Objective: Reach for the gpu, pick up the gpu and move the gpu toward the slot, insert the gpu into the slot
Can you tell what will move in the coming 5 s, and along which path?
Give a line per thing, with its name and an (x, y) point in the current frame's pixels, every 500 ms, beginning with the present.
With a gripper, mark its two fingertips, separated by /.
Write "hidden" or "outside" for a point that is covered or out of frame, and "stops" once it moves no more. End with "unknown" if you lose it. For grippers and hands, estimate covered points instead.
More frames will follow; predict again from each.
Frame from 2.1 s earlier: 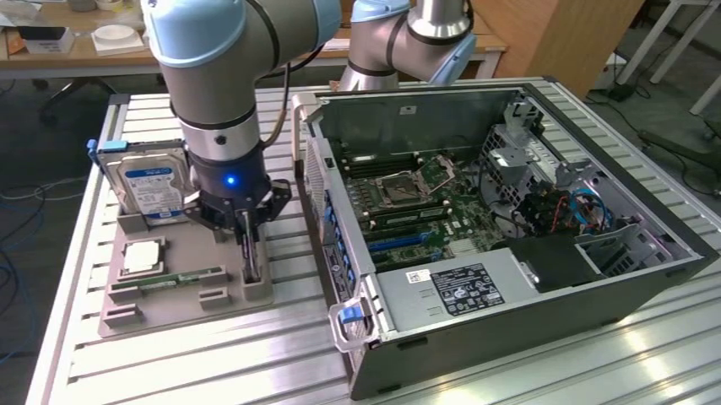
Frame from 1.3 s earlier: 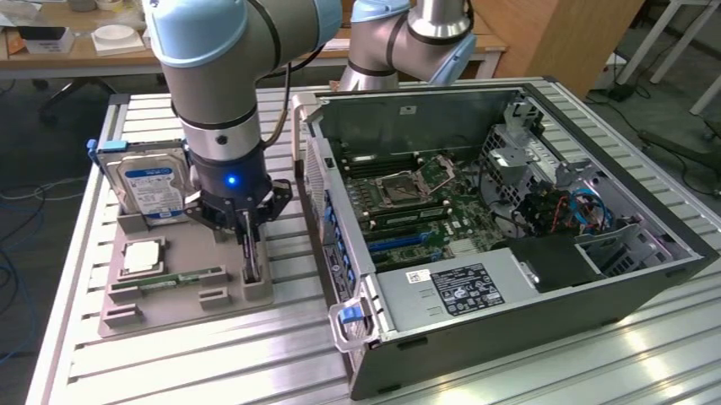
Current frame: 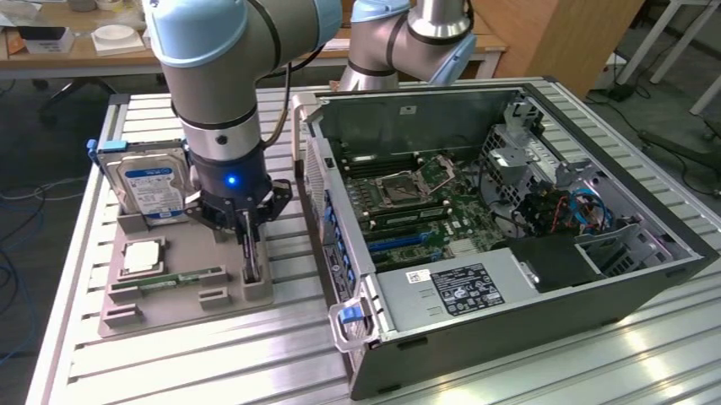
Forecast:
graphics card: (249, 241) (248, 238) (248, 235) (246, 229) (244, 223) (243, 217) (241, 210) (240, 202) (239, 194) (238, 187) (236, 178)
gripper: (255, 237)/(243, 240) (255, 234)/(243, 237) (254, 231)/(242, 233) (253, 224)/(241, 226) (252, 218)/(239, 220) (251, 212)/(238, 214) (250, 205)/(237, 207) (249, 198)/(235, 200) (248, 191)/(234, 193) (246, 183)/(232, 185) (245, 176)/(231, 178)

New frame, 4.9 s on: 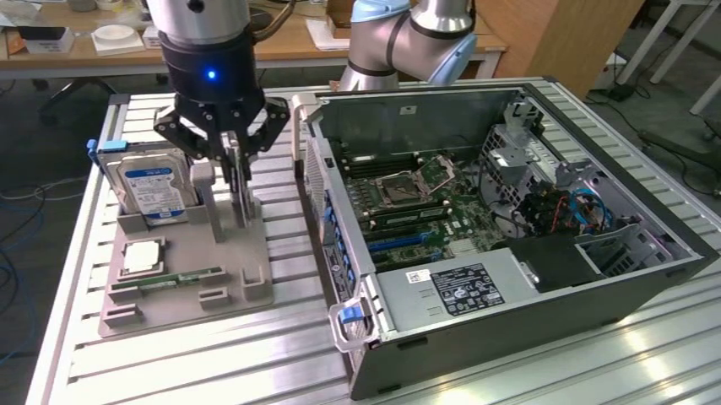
graphics card: (237, 180) (236, 172) (235, 164) (233, 155) (231, 147) (231, 146) (231, 147) (230, 143) (229, 139) (230, 136) (233, 134)
gripper: (245, 177)/(231, 179) (244, 170)/(229, 171) (243, 162)/(228, 164) (242, 153)/(226, 155) (240, 144)/(224, 146) (241, 150)/(225, 152) (241, 151)/(225, 152) (240, 146)/(224, 148) (240, 144)/(224, 145) (240, 139)/(223, 141) (240, 133)/(223, 135)

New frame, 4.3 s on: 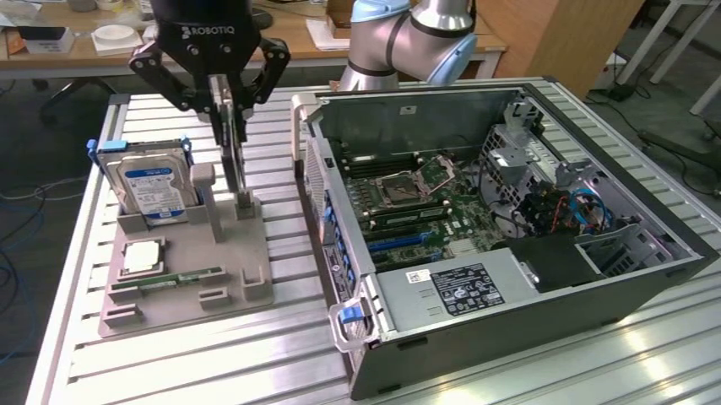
graphics card: (229, 137) (232, 135) (235, 132) (239, 129) (247, 128) (259, 126) (271, 125) (283, 124) (293, 123) (303, 123) (313, 122)
gripper: (240, 141)/(223, 143) (240, 135)/(223, 137) (240, 133)/(223, 135) (247, 133)/(230, 135) (259, 132)/(243, 134) (268, 130)/(251, 132) (281, 129)/(265, 131) (288, 128)/(272, 130) (296, 127)/(280, 129) (305, 127)/(290, 129) (313, 126)/(297, 128)

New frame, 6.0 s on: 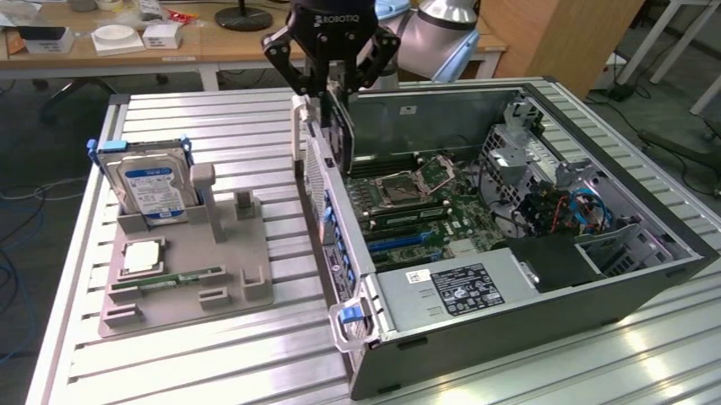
graphics card: (339, 121) (347, 121) (354, 121) (362, 121) (370, 120) (378, 119) (385, 119) (393, 119) (403, 119) (411, 119) (419, 118)
gripper: (337, 124)/(322, 126) (345, 123)/(331, 125) (353, 123)/(339, 125) (359, 122)/(345, 124) (367, 122)/(353, 124) (376, 121)/(362, 123) (385, 121)/(371, 123) (393, 120)/(380, 122) (401, 120)/(388, 122) (409, 119)/(396, 121) (416, 119)/(403, 120)

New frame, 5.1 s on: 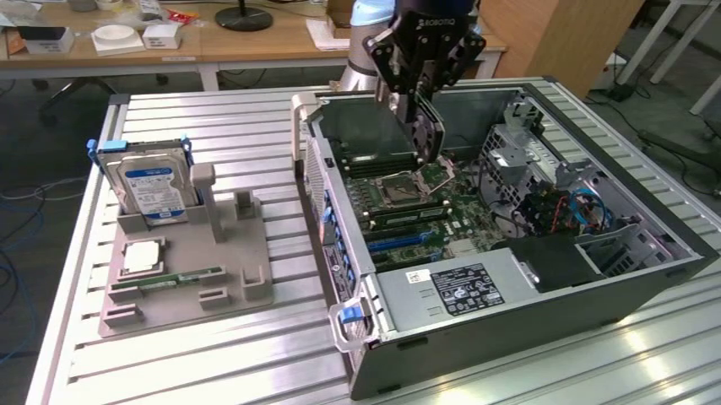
graphics card: (420, 118) (429, 118) (438, 117) (447, 117) (456, 117) (466, 116) stops
gripper: (418, 118)/(405, 120) (426, 118)/(413, 120) (434, 117)/(421, 119) (443, 117)/(431, 118) (455, 116)/(443, 117) (464, 115)/(452, 117) stops

